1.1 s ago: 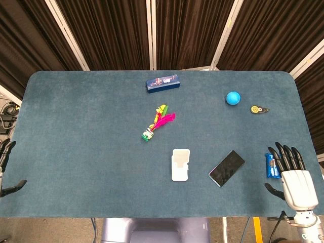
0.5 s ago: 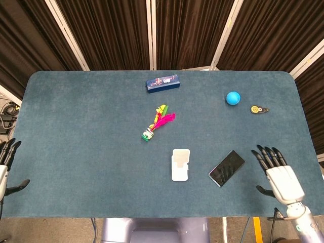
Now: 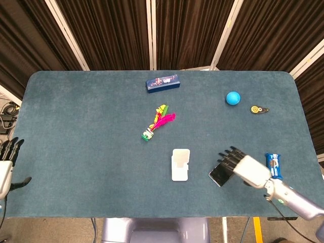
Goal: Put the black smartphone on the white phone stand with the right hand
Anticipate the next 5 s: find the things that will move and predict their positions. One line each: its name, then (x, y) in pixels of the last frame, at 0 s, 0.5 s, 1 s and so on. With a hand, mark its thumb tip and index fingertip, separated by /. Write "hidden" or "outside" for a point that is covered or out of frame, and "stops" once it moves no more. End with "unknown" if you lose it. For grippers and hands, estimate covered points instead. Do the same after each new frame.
black smartphone: (227, 169) (227, 169) (227, 169) (228, 169) (231, 166) (227, 155) (206, 152) (190, 152) (183, 153) stops
right robot hand: (240, 179)/(218, 161) (233, 176)/(209, 168) (233, 174)/(210, 168) (233, 174)/(211, 168) (236, 172)/(213, 168) (234, 160)/(208, 162) (215, 154)/(188, 159) (201, 153)/(173, 155) (194, 152)/(165, 152) (192, 151)/(162, 152) (193, 152)/(163, 153)

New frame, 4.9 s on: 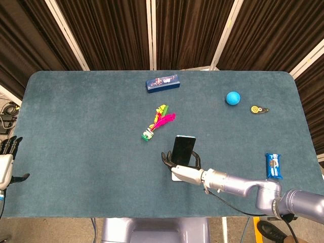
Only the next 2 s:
right robot hand: (193, 152)/(163, 152) (193, 153)/(163, 154) (194, 153)/(158, 157) (196, 153)/(158, 157) (203, 155)/(165, 158)

